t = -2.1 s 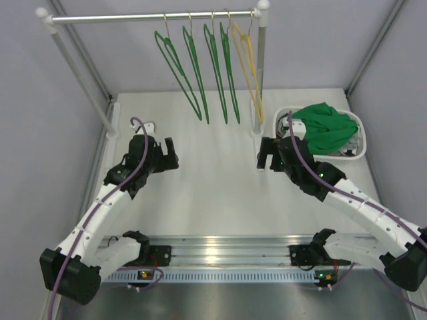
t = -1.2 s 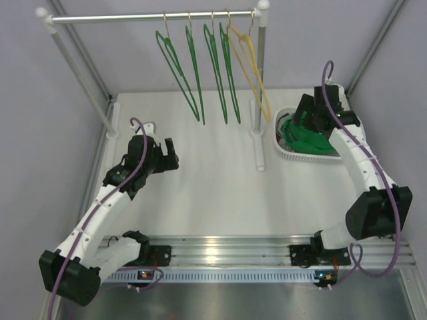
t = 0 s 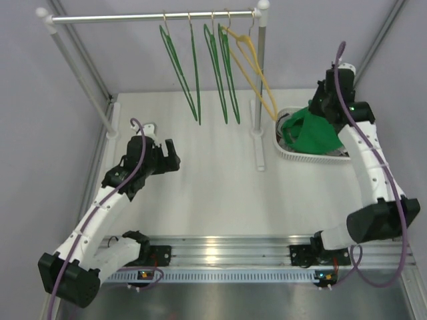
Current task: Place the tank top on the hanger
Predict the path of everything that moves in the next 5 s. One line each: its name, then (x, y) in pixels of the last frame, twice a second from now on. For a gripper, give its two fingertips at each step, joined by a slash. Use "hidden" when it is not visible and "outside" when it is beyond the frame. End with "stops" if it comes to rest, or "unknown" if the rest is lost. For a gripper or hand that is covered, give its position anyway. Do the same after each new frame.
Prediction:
green tank top: (314, 130) (313, 128) (302, 146) (298, 149) (298, 150) (298, 150) (294, 151) (283, 152) (255, 160) (218, 192) (217, 205)
robot's left gripper: (157, 163)/(178, 160) (158, 158)/(179, 155) (188, 174)/(204, 170) (229, 196)/(245, 192) (261, 183)/(274, 179) (271, 183)/(276, 181) (262, 172)/(262, 172) (251, 136)/(251, 136) (215, 116)/(215, 116) (207, 158)/(207, 158) (204, 194)/(204, 194)
robot's right gripper: (313, 106)/(313, 106) (342, 82)/(342, 82) (310, 122)/(310, 122) (301, 143)/(302, 143) (304, 146)/(305, 146) (304, 146)/(305, 146) (310, 137)/(311, 137) (328, 109)/(328, 109) (310, 94)/(310, 94) (268, 152)/(268, 152) (264, 193)/(265, 193)

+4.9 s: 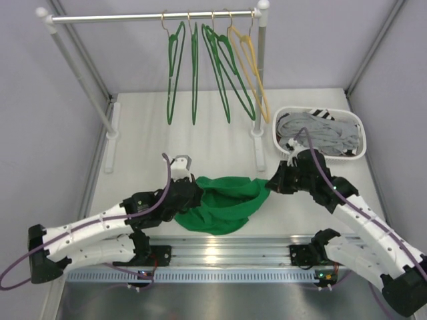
green plastic hanger: (174, 69) (172, 70) (173, 69) (173, 69) (173, 69) (173, 69) (173, 69) (173, 69) (172, 68) (166, 65) (160, 62)
robot's left gripper: (202, 190)/(202, 190) (206, 190)/(207, 190) (199, 192)/(209, 191) (190, 188)/(201, 191) (148, 112)/(166, 111) (148, 54)/(171, 51) (153, 64)/(172, 64) (162, 76)/(173, 76) (165, 76)/(168, 76) (165, 73)/(165, 73) (157, 69)/(157, 69)
robot's right gripper: (266, 185)/(266, 185) (256, 192)/(258, 192) (255, 188)/(264, 189) (259, 189)/(271, 190) (260, 188)/(272, 189) (258, 186)/(270, 187) (259, 185)/(269, 185) stops

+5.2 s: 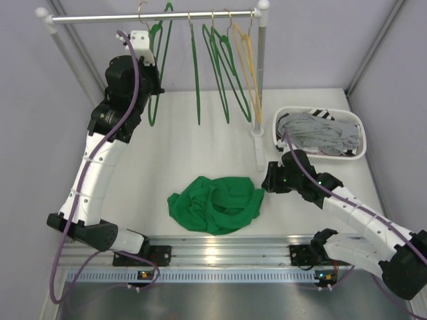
green plastic hanger: (158, 61) (159, 106) (163, 155) (182, 172) (195, 181) (204, 189) (210, 194) (212, 193) (215, 195) (218, 198) (219, 197)
robot's left gripper: (156, 72)/(156, 72) (149, 118)/(150, 118) (158, 165)/(158, 165) (176, 180)/(176, 180) (188, 190)/(189, 190) (195, 196)/(195, 196) (198, 200)/(198, 200) (201, 199)/(201, 199) (203, 202)/(204, 203) stops
robot's right gripper: (263, 185)/(270, 184) (264, 187)/(271, 186) (253, 190)/(261, 189) (269, 210)/(270, 210) (264, 199)/(269, 199) (261, 199)/(266, 199) (261, 201)/(265, 201) (265, 204)/(265, 203) (266, 201)/(266, 201) (267, 199)/(268, 199) (266, 191)/(267, 191)

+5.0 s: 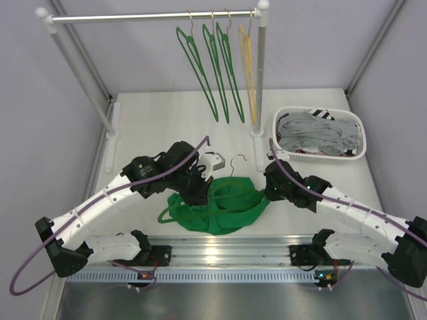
green plastic hanger: (219, 197) (223, 196) (230, 194) (235, 191) (240, 193) (245, 195) (249, 195) stops
robot's left gripper: (207, 203)/(207, 203) (211, 202)/(211, 202) (218, 201)/(218, 201) (226, 197)/(226, 197) (232, 199)/(232, 199) (235, 200)/(236, 201) (238, 201)/(238, 201) (241, 200)/(241, 201) (243, 199)/(244, 201) (241, 189)/(244, 192) (231, 181)/(238, 186)
robot's right gripper: (266, 191)/(267, 191) (264, 182)/(264, 182) (264, 180)/(264, 180) (263, 175)/(263, 175) (268, 171)/(270, 171) (263, 174)/(274, 170) (250, 174)/(259, 170) (251, 174)/(257, 172) (256, 175)/(256, 175) stops

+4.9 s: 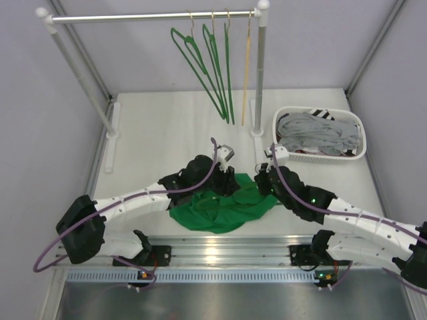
green plastic hanger: (249, 195) (249, 196) (250, 197) (250, 197) (250, 197) (254, 197) (257, 197) (259, 197) (260, 197) (258, 196) (255, 194)
robot's left gripper: (233, 182)/(240, 187) (216, 180)/(225, 182) (215, 191)/(223, 191) (222, 198)/(230, 197) (226, 196)/(227, 196) (217, 196)/(217, 196) (208, 199)/(208, 199) (202, 204)/(202, 204) (204, 195)/(204, 195) (216, 186)/(216, 186) (221, 183)/(221, 183)
robot's right gripper: (256, 176)/(256, 176) (256, 179)/(256, 179) (256, 180)/(257, 179) (257, 180)/(257, 180) (257, 180)/(257, 180) (263, 178)/(263, 178) (269, 177)/(269, 177) (272, 177)/(273, 177) (272, 177)/(273, 177) (271, 177)/(271, 177) (267, 173)/(268, 173)

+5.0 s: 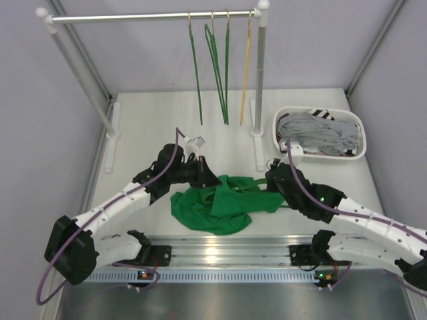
green tank top: (223, 204) (222, 204) (222, 204) (222, 203) (222, 203) (222, 202) (222, 201) (221, 200) (220, 196) (220, 191) (220, 189)
green plastic hanger: (255, 193) (252, 191) (252, 189) (250, 185) (249, 186) (247, 181) (245, 178) (243, 175) (238, 166) (233, 158) (232, 155)
robot's left gripper: (221, 183)/(221, 183) (223, 185)/(223, 185) (222, 183)/(222, 183) (219, 189)/(227, 193) (209, 170)/(218, 178) (212, 167)/(221, 179) (214, 174)/(222, 186) (220, 181)/(221, 182) (212, 176)/(213, 178) (205, 172)/(206, 173) (204, 168)/(205, 170)
robot's right gripper: (267, 173)/(268, 173) (263, 169)/(263, 169) (264, 167)/(264, 167) (263, 161)/(264, 161) (261, 163)/(262, 163) (259, 157)/(260, 157) (257, 154)/(257, 154) (255, 151)/(256, 151) (250, 144)/(258, 142) (261, 161)/(274, 156) (255, 163)/(262, 160)

